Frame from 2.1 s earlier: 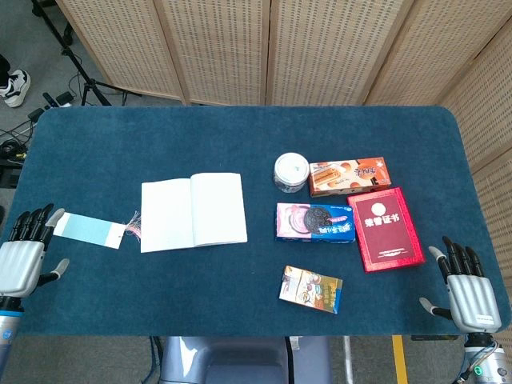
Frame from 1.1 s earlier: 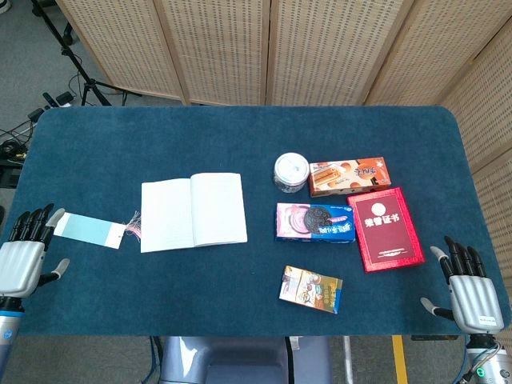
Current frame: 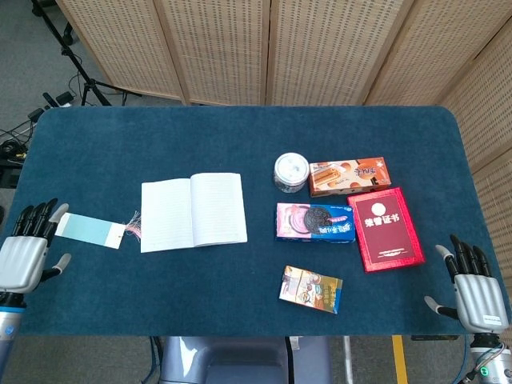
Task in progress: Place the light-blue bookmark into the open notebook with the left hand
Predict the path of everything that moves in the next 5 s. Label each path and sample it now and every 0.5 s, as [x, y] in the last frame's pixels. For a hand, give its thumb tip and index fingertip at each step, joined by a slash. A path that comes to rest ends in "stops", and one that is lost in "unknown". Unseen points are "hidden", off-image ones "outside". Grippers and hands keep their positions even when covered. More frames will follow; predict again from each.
left robot hand: [70, 255]/[67, 205] [73, 248]/[80, 204] [65, 242]/[75, 209] [69, 241]/[81, 210] [74, 242]/[87, 212] [76, 243]/[89, 214] [77, 244]/[90, 214] stops

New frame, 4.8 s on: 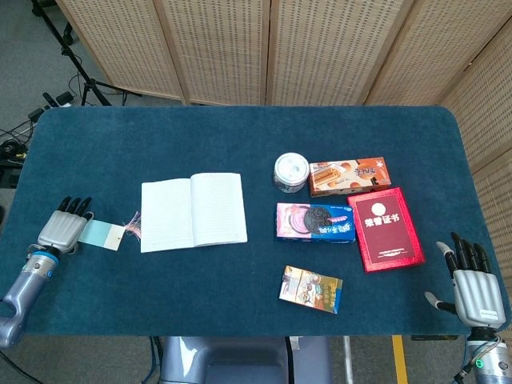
light-blue bookmark with pink tassel: [90, 232] [90, 231] [92, 230] [93, 214] [114, 204] [142, 206] [154, 208] [160, 214] [161, 218] [156, 214] [156, 210]
left robot hand: [78, 243]/[93, 216] [79, 241]/[93, 216] [79, 239]/[94, 214] [80, 225]/[93, 198] [99, 212]/[117, 188] [127, 211]/[147, 190] [140, 212]/[161, 193] [146, 218]/[166, 199] [148, 222]/[169, 204] [143, 219]/[164, 200] [145, 216]/[166, 198]
right robot hand: [426, 293]/[438, 243] [426, 293]/[437, 243] [426, 293]/[438, 242] [427, 293]/[439, 242] [431, 290]/[444, 241] [434, 290]/[448, 240] [436, 289]/[451, 240] stops

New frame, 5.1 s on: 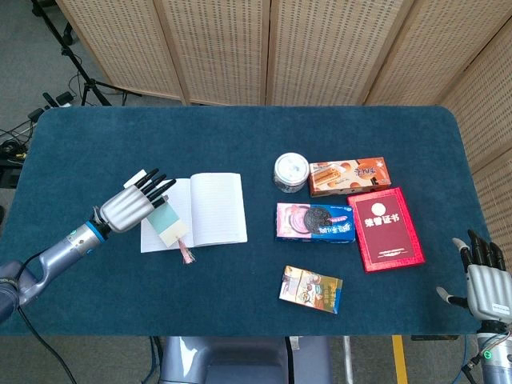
light-blue bookmark with pink tassel: [157, 210] [158, 210] [164, 211] [164, 210] [167, 210] [168, 209] stops
left robot hand: [146, 216]/[167, 198] [149, 218]/[170, 200] [155, 219]/[176, 202] [156, 219]/[178, 202] [159, 219]/[180, 204] [160, 218]/[183, 203] [160, 214]/[186, 197] [153, 209]/[184, 185] [148, 213]/[177, 187] [148, 223]/[172, 204] [142, 226]/[163, 209]

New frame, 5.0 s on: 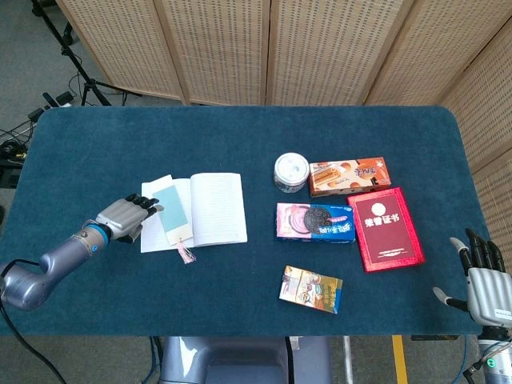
light-blue bookmark with pink tassel: [171, 210] [171, 210] [171, 210] [171, 210] [171, 210] [172, 210] [175, 210] [175, 210] [179, 210] [181, 211] [183, 213]
left robot hand: [142, 226]/[163, 209] [140, 224]/[159, 206] [140, 218]/[157, 200] [142, 216]/[159, 198] [146, 217]/[163, 199] [149, 218]/[166, 201] [154, 217]/[171, 198] [156, 218]/[174, 201] [160, 220]/[178, 202] [163, 222]/[181, 203] [166, 223]/[184, 205]

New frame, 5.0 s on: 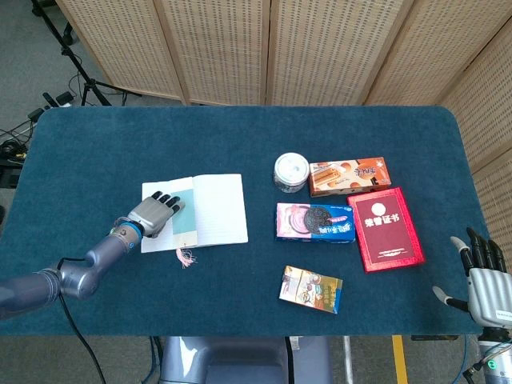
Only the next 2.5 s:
left robot hand: [166, 223]/[184, 205] [163, 224]/[182, 205] [164, 221]/[183, 202] [158, 211]/[178, 189] [117, 220]/[128, 176] [70, 247]/[68, 202]
right robot hand: [434, 287]/[451, 238] [434, 288]/[451, 238] [434, 288]/[450, 238] [434, 287]/[452, 237] [431, 287]/[448, 237] [423, 287]/[437, 237]

